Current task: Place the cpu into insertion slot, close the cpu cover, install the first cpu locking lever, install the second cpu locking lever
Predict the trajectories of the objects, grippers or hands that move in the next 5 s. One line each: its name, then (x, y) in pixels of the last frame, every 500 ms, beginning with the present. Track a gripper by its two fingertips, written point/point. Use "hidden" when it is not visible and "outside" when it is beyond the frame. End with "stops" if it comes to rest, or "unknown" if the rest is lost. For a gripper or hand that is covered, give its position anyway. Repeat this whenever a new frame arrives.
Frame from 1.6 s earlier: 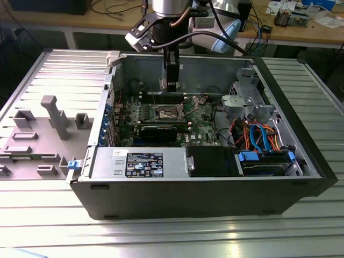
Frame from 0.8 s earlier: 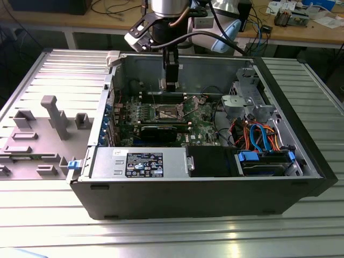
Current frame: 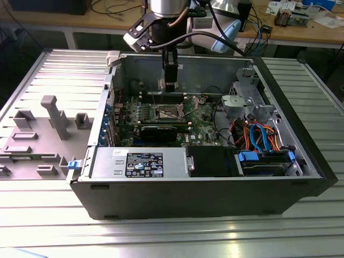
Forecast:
square CPU chip: (168, 84) (168, 84) (167, 84) (167, 84) (167, 85) (166, 86) (165, 87) (165, 88) stops
gripper: (170, 92)/(169, 82) (170, 92)/(168, 82) (169, 92)/(168, 82) (169, 92)/(168, 82) (168, 92)/(167, 82) (168, 93)/(167, 82) (166, 96)/(165, 86) stops

